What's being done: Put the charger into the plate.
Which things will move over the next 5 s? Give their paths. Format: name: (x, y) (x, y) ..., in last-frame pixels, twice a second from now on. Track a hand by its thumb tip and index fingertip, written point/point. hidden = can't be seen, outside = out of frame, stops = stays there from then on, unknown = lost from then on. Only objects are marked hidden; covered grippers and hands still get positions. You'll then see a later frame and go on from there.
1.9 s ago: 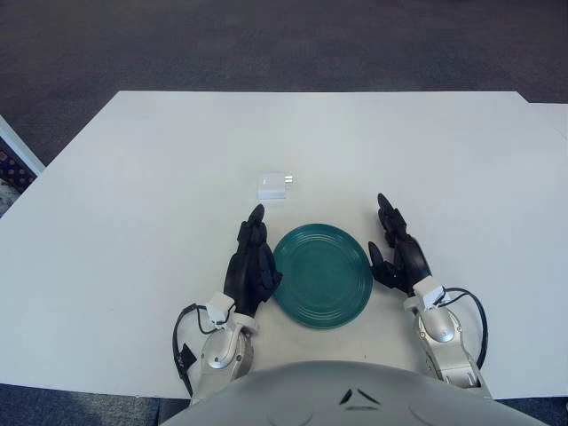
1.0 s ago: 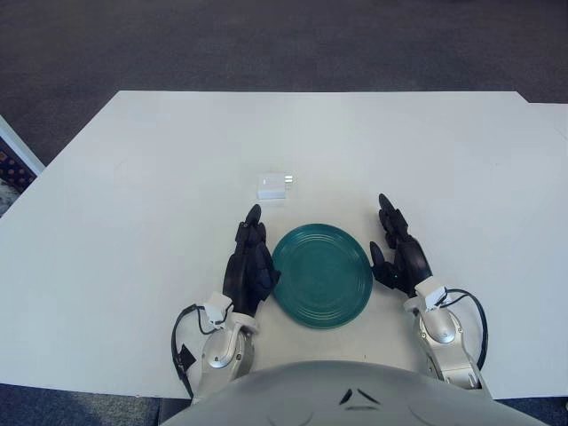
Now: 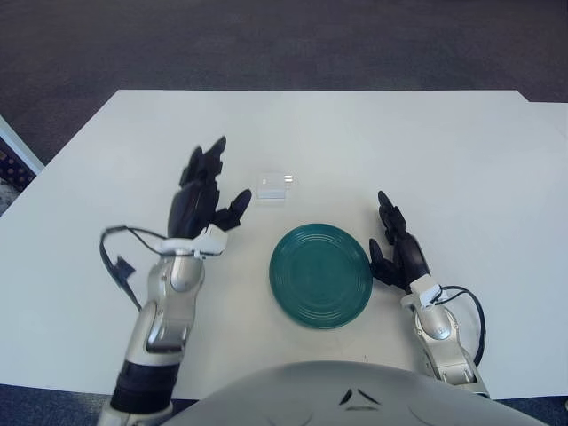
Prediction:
left robot hand: (248, 191)/(224, 138) (266, 158)/(253, 100) (275, 168)/(282, 109) (287, 183)/(305, 128) (277, 214)/(305, 167) (275, 219)/(304, 175) (272, 220)/(298, 178) (272, 214)/(293, 172) (273, 208)/(288, 167) (276, 204)/(286, 164) (279, 200)/(284, 161)

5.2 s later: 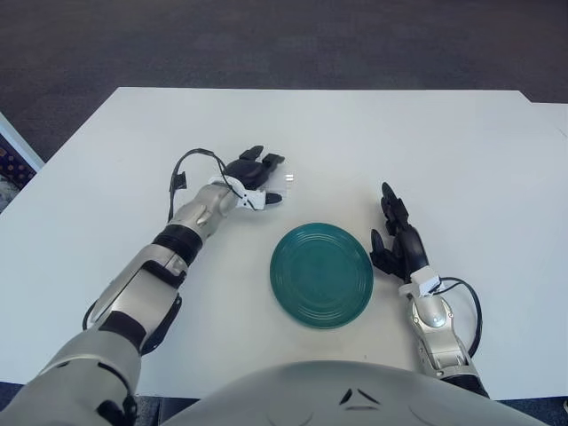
white charger: (273, 185) (273, 185) (273, 184) (273, 182) (273, 177) (277, 176) (278, 177) (279, 177) (290, 149) (317, 123) (324, 166)
left robot hand: (280, 198)/(283, 160) (280, 196)/(282, 162) (280, 194)/(282, 164) (280, 192)/(281, 165) (281, 189)/(281, 163) (282, 191)/(285, 162) (282, 192)/(287, 162) (282, 192)/(288, 162) (288, 166)/(297, 132) (310, 146)/(325, 103) (314, 187)/(333, 147)
right robot hand: (374, 231)/(384, 184) (374, 233)/(384, 185) (374, 235)/(383, 186) (375, 237)/(384, 188) (381, 240)/(390, 192) (386, 239)/(394, 193) (388, 237)/(395, 193) stops

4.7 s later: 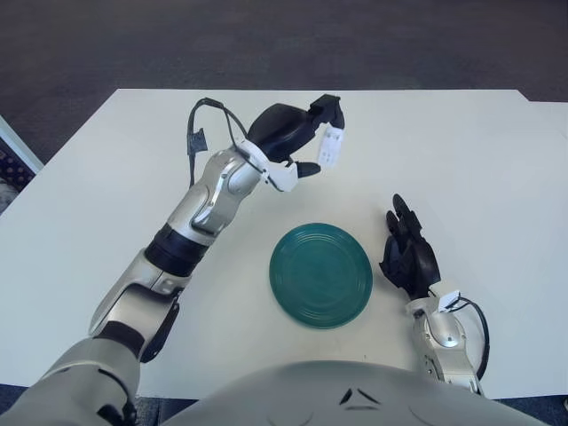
white charger: (329, 146) (321, 179) (353, 268) (326, 335) (328, 348) (332, 343) (337, 338) (342, 331) (348, 320) (352, 302) (357, 277)
left robot hand: (319, 169)/(339, 127) (311, 199)/(329, 160) (332, 282)/(376, 252) (298, 338)/(353, 320) (301, 346)/(358, 341) (305, 342)/(361, 335) (308, 339)/(364, 330) (313, 335)/(369, 321) (320, 328)/(376, 306) (326, 311)/(377, 286) (331, 288)/(375, 258)

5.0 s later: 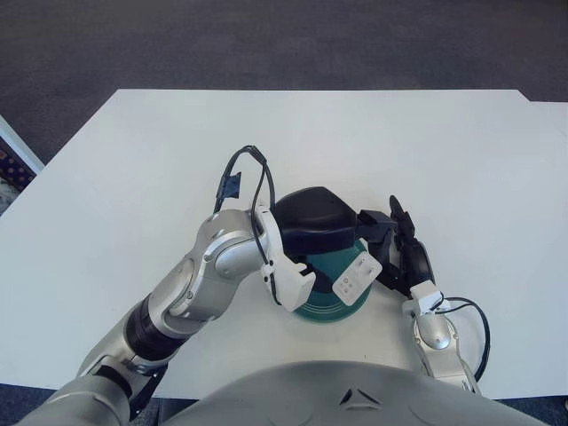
white charger: (357, 277) (346, 255) (342, 247) (337, 249) (335, 252) (327, 268) (321, 280) stops
left robot hand: (331, 288)/(375, 258) (325, 267)/(362, 237) (324, 259)/(357, 228) (320, 260)/(350, 230) (317, 262)/(347, 233) (311, 274)/(344, 240) (306, 282)/(343, 241) (302, 280)/(345, 230) (298, 279)/(347, 219) (308, 221)/(333, 150) (272, 211)/(284, 160)

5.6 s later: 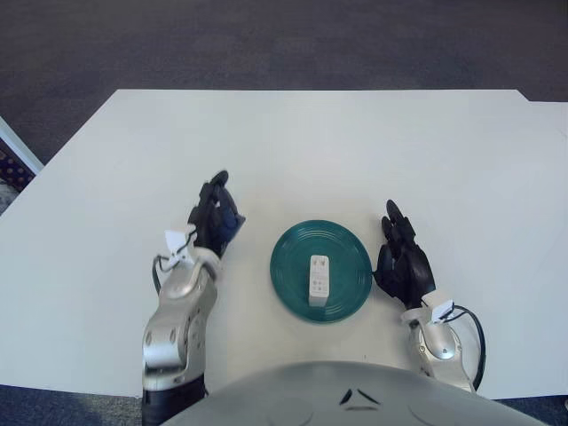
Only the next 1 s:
left robot hand: (229, 200)/(225, 172) (241, 224)/(233, 201) (262, 218)/(251, 199)

